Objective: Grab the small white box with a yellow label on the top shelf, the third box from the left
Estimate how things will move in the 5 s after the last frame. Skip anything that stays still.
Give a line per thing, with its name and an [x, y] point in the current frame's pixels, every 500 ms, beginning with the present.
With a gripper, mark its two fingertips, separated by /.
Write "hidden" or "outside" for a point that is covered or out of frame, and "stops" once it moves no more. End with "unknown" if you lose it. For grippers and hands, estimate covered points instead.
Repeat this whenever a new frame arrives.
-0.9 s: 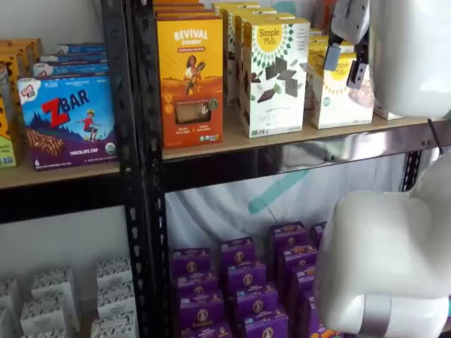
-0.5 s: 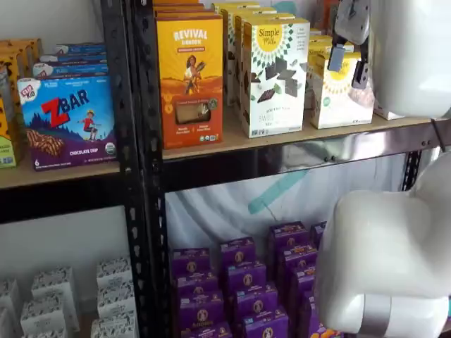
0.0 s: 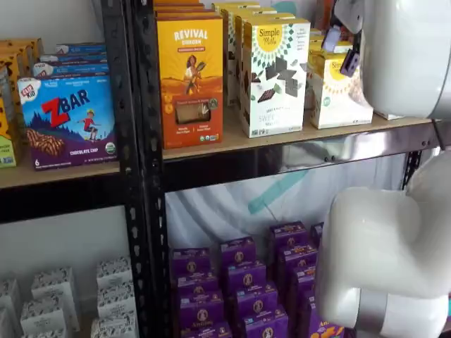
robot gripper: [328, 51]/[346, 75] [328, 37]/[345, 62] [328, 41]/[346, 63] [326, 49]/[345, 68] [326, 56]/[346, 74] [327, 60]/[347, 77] [328, 63]/[348, 80] [328, 65]/[348, 82] [328, 66]/[346, 82] [330, 69]/[343, 83] [331, 71]/[342, 83]

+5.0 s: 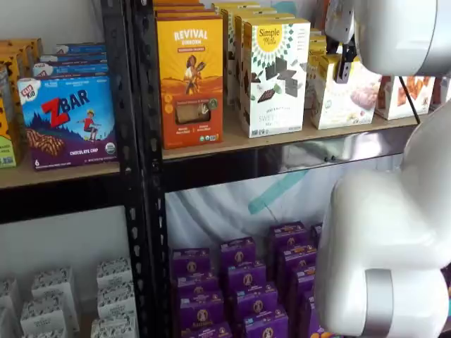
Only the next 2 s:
small white box with yellow label: [345, 92] [346, 92] [349, 92] [355, 95] [360, 98]
robot gripper: [331, 71]/[342, 83] [333, 71]/[342, 82] [335, 71]/[342, 82] [340, 73]/[348, 84] [346, 74]/[354, 86]

